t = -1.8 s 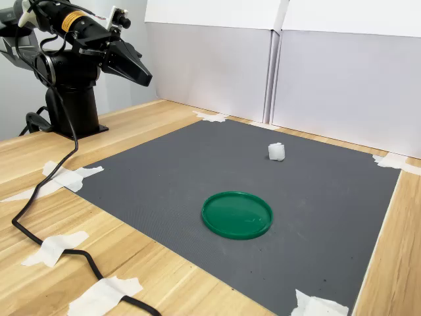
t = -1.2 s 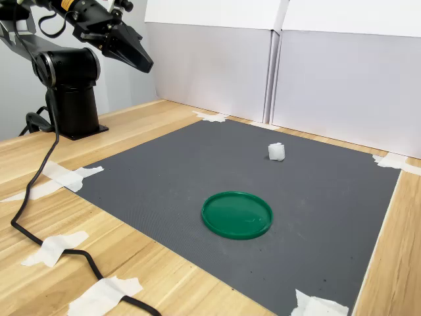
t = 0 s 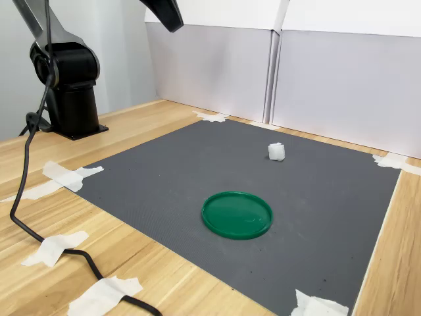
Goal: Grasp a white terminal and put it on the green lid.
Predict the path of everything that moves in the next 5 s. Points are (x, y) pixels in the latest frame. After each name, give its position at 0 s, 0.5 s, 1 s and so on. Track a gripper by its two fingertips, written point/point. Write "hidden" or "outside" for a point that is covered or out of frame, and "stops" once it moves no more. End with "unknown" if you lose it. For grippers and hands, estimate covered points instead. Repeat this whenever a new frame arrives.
black robot gripper: (173, 30)/(180, 26) (215, 33)/(223, 29) (258, 35)/(259, 31) (282, 63)/(272, 59) (288, 95)/(277, 89) (284, 121)/(274, 111) (283, 135)/(275, 124) (281, 149)/(275, 136) (280, 157)/(275, 144) (280, 159)/(276, 147) (279, 159)/(276, 149)

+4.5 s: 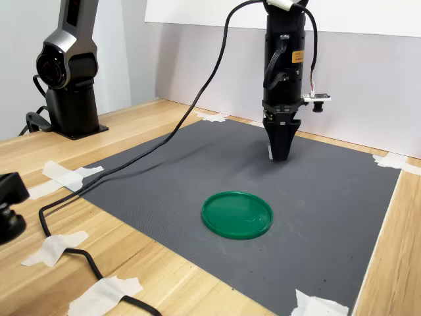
white terminal block: (276, 152) (276, 152) (276, 149) (278, 116) (246, 110) (233, 142) (228, 181) (226, 200) stops
black robot gripper: (280, 159)/(276, 147) (279, 159)/(276, 149) (276, 155)/(275, 148) (279, 121)/(278, 115) (246, 116)/(246, 109) (234, 149)/(233, 141) (228, 189)/(228, 180) (230, 209)/(224, 196) (238, 174)/(228, 161) (237, 80)/(229, 74) (224, 9)/(218, 8)

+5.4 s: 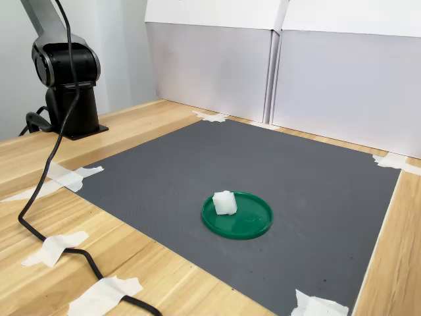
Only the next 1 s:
black robot gripper: outside (165, 40)/(168, 34) (148, 71)/(152, 65)

